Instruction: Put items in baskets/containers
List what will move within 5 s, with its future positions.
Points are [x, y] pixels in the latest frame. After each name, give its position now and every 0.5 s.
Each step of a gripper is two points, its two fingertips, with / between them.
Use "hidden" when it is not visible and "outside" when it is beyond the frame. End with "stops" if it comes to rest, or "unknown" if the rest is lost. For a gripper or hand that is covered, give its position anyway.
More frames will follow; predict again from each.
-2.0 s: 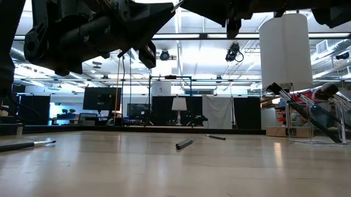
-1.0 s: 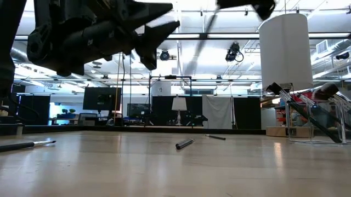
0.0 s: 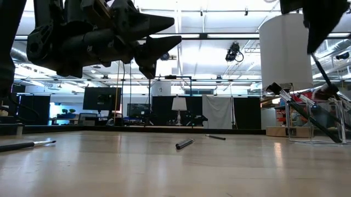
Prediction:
slim black makeup brush: [327, 80] [336, 98] [340, 109] [339, 112] [337, 113] [335, 113] stops
small-tipped black makeup brush: [216, 137] [216, 137] [216, 137] [216, 137] [216, 137] [216, 137] [216, 137] [216, 137] [214, 137] [211, 136] [208, 136]
clear acrylic brush holder: [324, 121] [330, 122] [332, 122] [330, 122] [326, 122] [322, 122] stops
robot's left gripper: [182, 40]/[175, 24] [182, 41]/[176, 26] [182, 41]/[176, 26] [183, 42]/[177, 27] [183, 42]/[177, 27] [183, 43]/[177, 28] [173, 54]/[168, 41] [142, 81]/[142, 72] stops
robot's right gripper: [309, 54]/[309, 54] [318, 79]/[318, 79] [315, 79]/[316, 81] outside [332, 111]/[332, 111] [300, 106]/[300, 106] [195, 61]/[196, 62] [188, 106]/[198, 107] [199, 135]/[208, 135] [195, 126]/[203, 126] [194, 143]/[200, 142]

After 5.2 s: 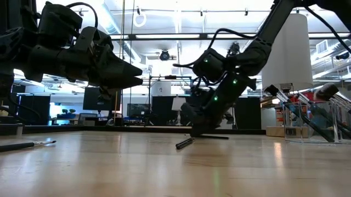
small-tipped black makeup brush: [207, 136] [191, 128] [179, 101] [169, 61] [169, 56] [170, 59] [169, 57] [167, 51] [167, 52] [167, 53] [166, 60]
robot's left gripper: [143, 82]/[143, 74] [143, 82]/[142, 74] [141, 77]/[137, 71] [144, 39]/[136, 29] [151, 35]/[145, 29] [146, 40]/[142, 36] [146, 49]/[143, 46] [141, 50]/[137, 46] [145, 39]/[140, 32] [144, 35]/[142, 33] [143, 40]/[143, 40]
robot's right gripper: [196, 147]/[198, 147] [183, 138]/[183, 138] [158, 88]/[159, 89] [146, 39]/[146, 39] [146, 41]/[147, 41] [147, 41]/[147, 42] [147, 45]/[147, 45] [146, 33]/[146, 34] [146, 35]/[146, 36] [146, 37]/[146, 37] [153, 50]/[154, 53]

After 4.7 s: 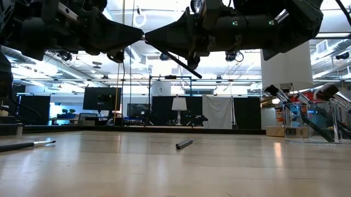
small-tipped black makeup brush: [167, 54] [165, 64] [168, 69] [169, 70] [186, 76] [228, 79] [277, 81] [300, 90] [307, 103] [311, 112] [311, 112]
robot's left gripper: [143, 35]/[143, 34] [144, 45]/[143, 45] [149, 51]/[149, 51] [149, 51]/[149, 51] [151, 53]/[149, 48] [150, 64]/[147, 55] [150, 65]/[148, 57] [150, 65]/[148, 58] [150, 65]/[148, 58] [150, 65]/[148, 58] [146, 75]/[145, 67]
robot's right gripper: [146, 37]/[146, 38] [168, 56]/[170, 61] [162, 60]/[167, 62] [152, 62]/[155, 63] [164, 68]/[164, 68] [238, 31]/[238, 32] [280, 64]/[280, 65] [282, 75]/[282, 76] [282, 82]/[283, 84] [272, 46]/[274, 49] [247, 14]/[248, 20]

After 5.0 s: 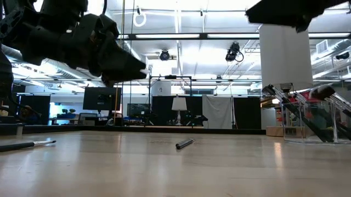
black brush with silver ferrule: [21, 146] [21, 146] [21, 146] [18, 143] [20, 142] [26, 142] [35, 140] [72, 128] [114, 112] [155, 64] [170, 43]
robot's left gripper: [146, 75]/[145, 67] [72, 116]/[63, 110] [41, 140]/[40, 139] [28, 146]/[26, 149] [41, 147]/[40, 151] [47, 148]/[47, 148] [58, 143]/[58, 143] [111, 143]/[112, 143] [141, 115]/[141, 115] [183, 51]/[183, 50] [197, 27]/[197, 26]
robot's right gripper: [247, 14]/[248, 20] [233, 58]/[236, 60] [228, 63]/[232, 64] [229, 63]/[232, 65] [227, 64]/[230, 66] [227, 64]/[230, 66] [226, 61]/[229, 64] [226, 60]/[229, 63] [224, 56]/[227, 60] [221, 36]/[222, 47] [200, 34]/[205, 47]

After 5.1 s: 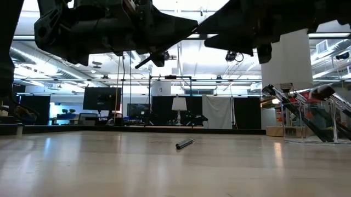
black brush with silver ferrule: [172, 41] [172, 41] [172, 42] [175, 50] [193, 54] [233, 60] [272, 75] [310, 90] [330, 99] [323, 105] [322, 113]
robot's left gripper: [197, 26]/[197, 25] [197, 26]/[197, 25] [197, 26]/[197, 25] [197, 32]/[197, 28] [196, 64]/[193, 50] [191, 84]/[188, 73] [191, 85]/[187, 74] [190, 87]/[187, 76] stops
robot's right gripper: [199, 31]/[205, 43] [201, 19]/[206, 30] [197, 21]/[198, 23] [198, 22]/[198, 23] [206, 36]/[206, 36] [271, 30]/[271, 30] [319, 32]/[319, 32] [325, 65]/[325, 65] [314, 72]/[314, 72] [307, 78]/[308, 79] [298, 78]/[300, 78]

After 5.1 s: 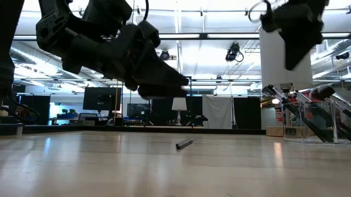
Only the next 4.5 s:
glossy black makeup brush: [184, 143] [184, 143] [184, 143] [184, 143] [184, 143] [180, 142] [138, 139] [97, 137] [57, 136] [17, 135]
glossy black makeup brush: [186, 144] [186, 144] [186, 144] [186, 144] [186, 144] [182, 144] [150, 141] [108, 139] [64, 138] [21, 136]
robot's left gripper: [187, 94]/[188, 83] [172, 111]/[182, 105] [172, 113]/[183, 107] [180, 113]/[190, 106] [185, 133]/[196, 130] [180, 142]/[189, 143] [153, 135]/[160, 139] [112, 128]/[119, 130] [83, 136]/[93, 135] [45, 125]/[53, 128]
robot's right gripper: [288, 69]/[290, 71] outside [214, 10]/[213, 14] [204, 19]/[206, 21] [204, 19]/[205, 21] [205, 21]/[206, 23] [206, 23]/[207, 25] [207, 26]/[208, 28] [205, 28]/[207, 30] [204, 30]/[206, 32]

